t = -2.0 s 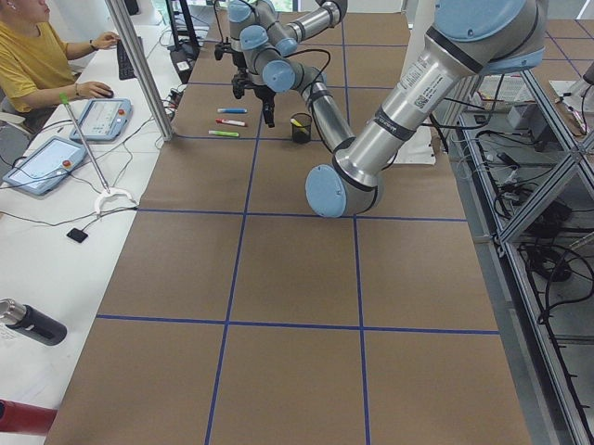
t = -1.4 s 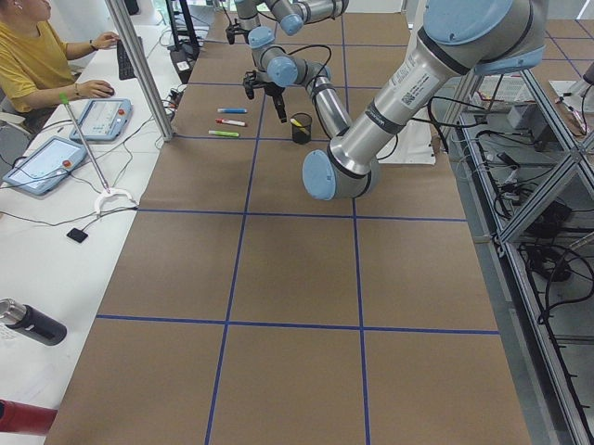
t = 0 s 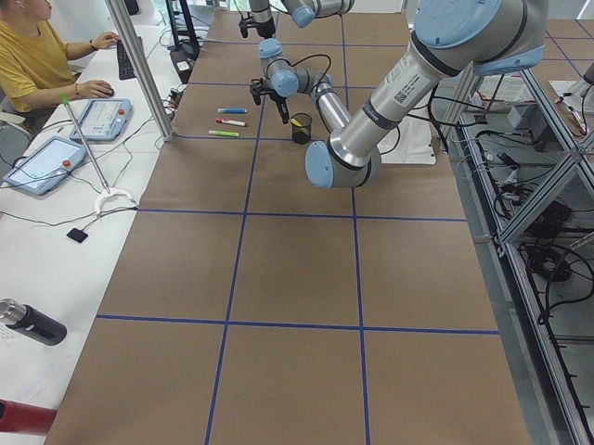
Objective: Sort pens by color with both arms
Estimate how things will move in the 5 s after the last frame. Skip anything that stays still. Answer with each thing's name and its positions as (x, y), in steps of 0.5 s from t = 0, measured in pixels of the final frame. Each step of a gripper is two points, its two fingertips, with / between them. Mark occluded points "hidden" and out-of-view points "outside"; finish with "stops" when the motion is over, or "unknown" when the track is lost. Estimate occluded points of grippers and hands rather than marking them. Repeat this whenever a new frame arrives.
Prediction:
yellow marker pen: (300, 126) (300, 126) (300, 126) (300, 126) (300, 126) (301, 126) (301, 117) (289, 102) (262, 100) (233, 100) (218, 114)
robot's left gripper: (286, 124)/(283, 117) (288, 124)/(286, 117) (289, 123)/(287, 118) (291, 124)/(289, 119) (292, 125)/(290, 120) (292, 123)/(291, 120) (294, 114)/(293, 111) (282, 98)/(281, 95) (261, 90)/(260, 86) (235, 93)/(234, 89) (208, 107)/(208, 103)

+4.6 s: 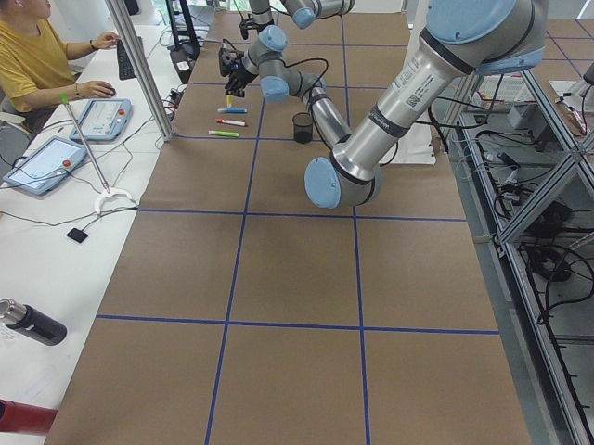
yellow marker pen: (229, 100) (216, 116) (203, 133) (210, 133) (216, 137) (221, 143) (224, 146) (224, 146) (224, 146) hidden hidden
robot's left gripper: (230, 94)/(230, 90) (207, 111)/(206, 106) (206, 131)/(206, 127) (214, 133)/(214, 129) (215, 133)/(213, 124) (216, 134)/(214, 122) (222, 130)/(220, 112) (237, 134)/(237, 117) (247, 139)/(252, 125) (230, 171)/(243, 156) (199, 232)/(220, 212)
robot's right gripper: (275, 65)/(273, 53) (275, 66)/(273, 53) (275, 66)/(274, 54) (276, 67)/(274, 54) (276, 67)/(274, 55) (276, 67)/(274, 55) (276, 67)/(274, 54) (273, 65)/(271, 53) (270, 55)/(268, 44) (273, 36)/(270, 26) (280, 19)/(276, 9)

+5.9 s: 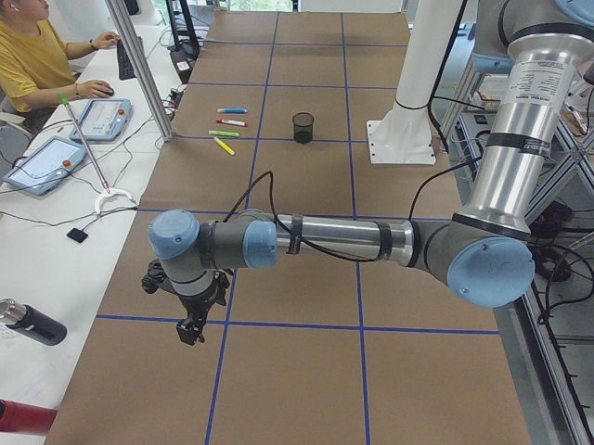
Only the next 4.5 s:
robot's left gripper: (201, 338)/(221, 305) (206, 340)/(221, 306) (209, 333)/(222, 298) (209, 328)/(223, 294) (209, 327)/(223, 293) (212, 329)/(226, 294) (218, 331)/(232, 297) stops

